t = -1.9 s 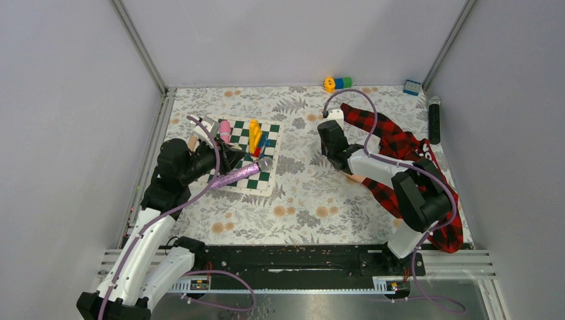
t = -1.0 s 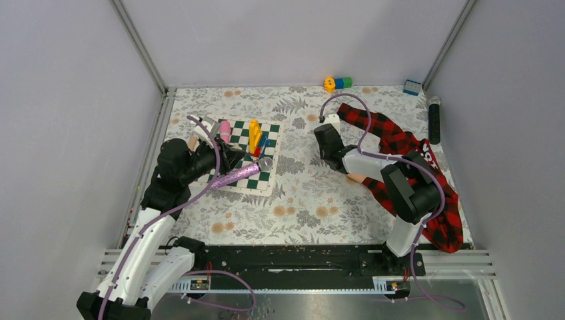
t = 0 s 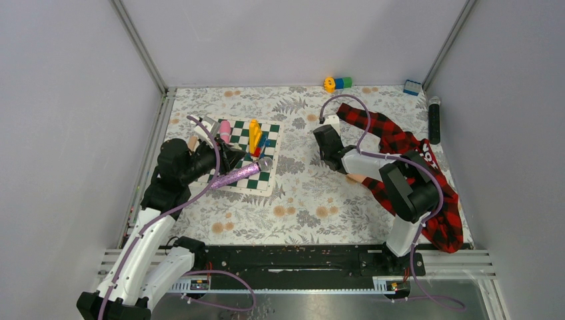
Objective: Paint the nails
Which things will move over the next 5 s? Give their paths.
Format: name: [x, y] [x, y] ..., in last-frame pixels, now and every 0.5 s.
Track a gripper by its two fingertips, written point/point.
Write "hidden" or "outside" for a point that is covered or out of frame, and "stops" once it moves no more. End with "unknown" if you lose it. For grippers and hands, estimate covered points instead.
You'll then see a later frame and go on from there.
small nail polish bottle: [240, 150] [240, 150] [240, 150] [240, 150] [239, 150] [239, 150] [239, 150] [258, 149] [287, 166] [293, 186] [295, 188]
robot's left gripper: [242, 149]/[246, 151] [242, 149]/[246, 151] [242, 149]/[246, 151] [241, 149]/[245, 151] [241, 149]/[245, 151] [241, 149]/[245, 151] [240, 148]/[244, 151] [247, 145]/[251, 147] [295, 167]/[296, 172] [299, 194]/[298, 199] [300, 192]/[299, 197]
robot's right gripper: [328, 150]/[332, 150] [329, 152]/[333, 152] [330, 153]/[334, 152] [331, 153]/[335, 153] [332, 154]/[336, 153] [333, 154]/[337, 154] [334, 149]/[338, 148] [340, 144]/[344, 144] [325, 155]/[328, 153] [316, 158]/[318, 155] [307, 168]/[307, 164]

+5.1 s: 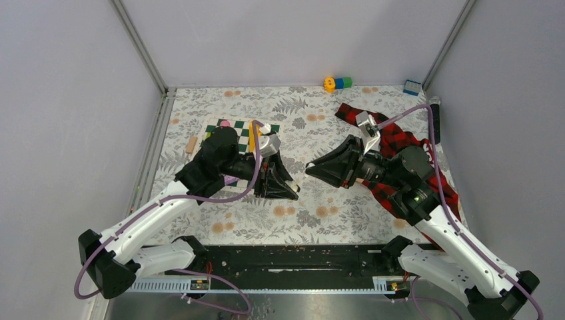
white nail polish brush cap: [310, 165] [307, 166] [304, 167] [304, 168] [303, 170] [302, 170] [302, 171] stops
robot's right gripper: [306, 169]/[306, 165] [302, 170]/[302, 167] [301, 170]/[301, 166] [300, 172]/[300, 168] [299, 173]/[300, 170] [299, 174]/[299, 170] [298, 175]/[298, 171] stops

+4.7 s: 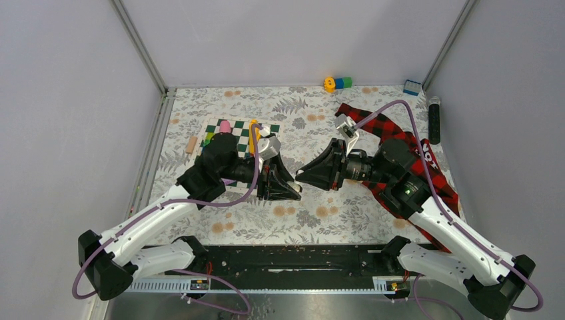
small nail polish bottle: [296, 187] [295, 185] [293, 184] [289, 179] [284, 175] [279, 171] [275, 168] hidden [283, 167] [286, 182] [289, 192]
white nail polish brush cap: [299, 172] [298, 172] [297, 172] hidden hidden hidden hidden hidden [287, 161] [291, 175] [293, 184]
robot's left gripper: [302, 191]/[301, 196] [302, 190]/[301, 195] [301, 187]/[301, 192] [297, 181]/[297, 186] [292, 177]/[293, 181] [280, 172]/[283, 175] [275, 171]/[279, 173] [281, 166]/[284, 170] [292, 173]/[294, 178] [299, 196]/[297, 201] [298, 201]/[295, 206]
robot's right gripper: [296, 176]/[296, 172] [295, 176]/[295, 173] [292, 176]/[293, 172] [288, 172]/[289, 168] [284, 167]/[286, 165] [275, 161]/[278, 161] [272, 159]/[276, 160] [274, 158]/[290, 157] [306, 153]/[323, 142] [303, 191]/[302, 163] [294, 195]/[288, 171]

